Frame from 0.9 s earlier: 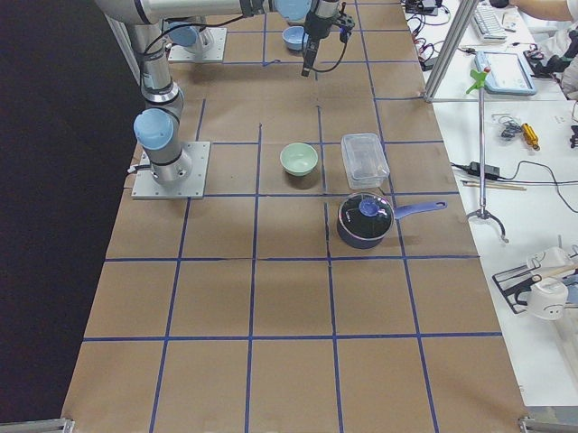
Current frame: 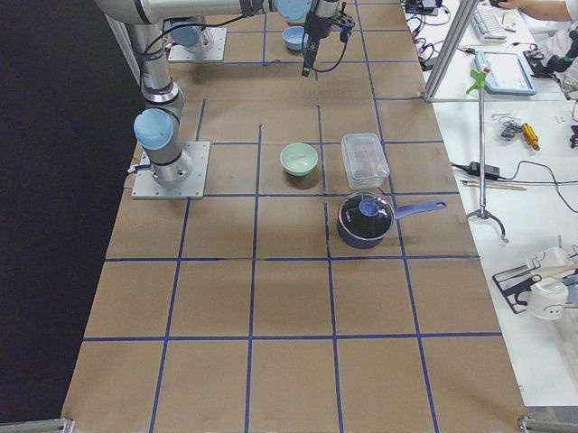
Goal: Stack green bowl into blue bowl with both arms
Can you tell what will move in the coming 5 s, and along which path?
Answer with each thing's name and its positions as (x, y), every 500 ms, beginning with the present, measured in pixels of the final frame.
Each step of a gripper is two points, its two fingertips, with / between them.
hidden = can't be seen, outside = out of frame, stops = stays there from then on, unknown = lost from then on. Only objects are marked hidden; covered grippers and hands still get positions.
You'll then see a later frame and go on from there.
blue bowl: (296, 38) (296, 38) (296, 38) (296, 38) (296, 38) (296, 38) hidden (307, 40) (310, 58) (315, 79) hidden
robot's left gripper: outside outside (305, 2)/(306, 13) (299, 27)/(300, 37) (298, 38)/(299, 48) (299, 41)/(299, 45) (301, 41)/(301, 41) (308, 39)/(308, 39) (309, 62)/(309, 62) (314, 85)/(314, 86) (315, 84)/(314, 90)
robot's right gripper: (308, 59)/(305, 76) (308, 59)/(305, 75) (308, 59)/(304, 76) (308, 59)/(305, 75) (309, 60)/(305, 76) (313, 79)/(311, 99) (312, 122)/(312, 145) (306, 151)/(307, 172) (298, 162)/(298, 183) (292, 166)/(293, 186) (296, 173)/(296, 182)

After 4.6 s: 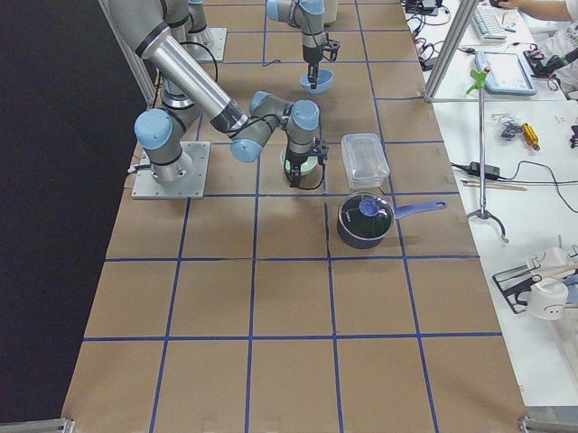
green bowl: (299, 159) (302, 152) (306, 146) (309, 139) (315, 110) (321, 77) (322, 73) (322, 79) (322, 85) (320, 87) (319, 89)
blue bowl: (316, 81) hidden hidden hidden hidden (319, 93) stops
robot's left gripper: (314, 86)/(314, 87) (315, 81)/(313, 89) (306, 37)/(304, 49) outside/(292, 10) outside/(291, 4) stops
robot's right gripper: (293, 166)/(293, 186) (297, 174)/(297, 181) (305, 172)/(305, 173) (311, 150)/(311, 151) (319, 118)/(319, 119) (321, 86)/(320, 86) (320, 80)/(319, 80) (319, 90)/(319, 91) (321, 91)/(320, 94) (326, 78)/(322, 91) (323, 64)/(320, 80)

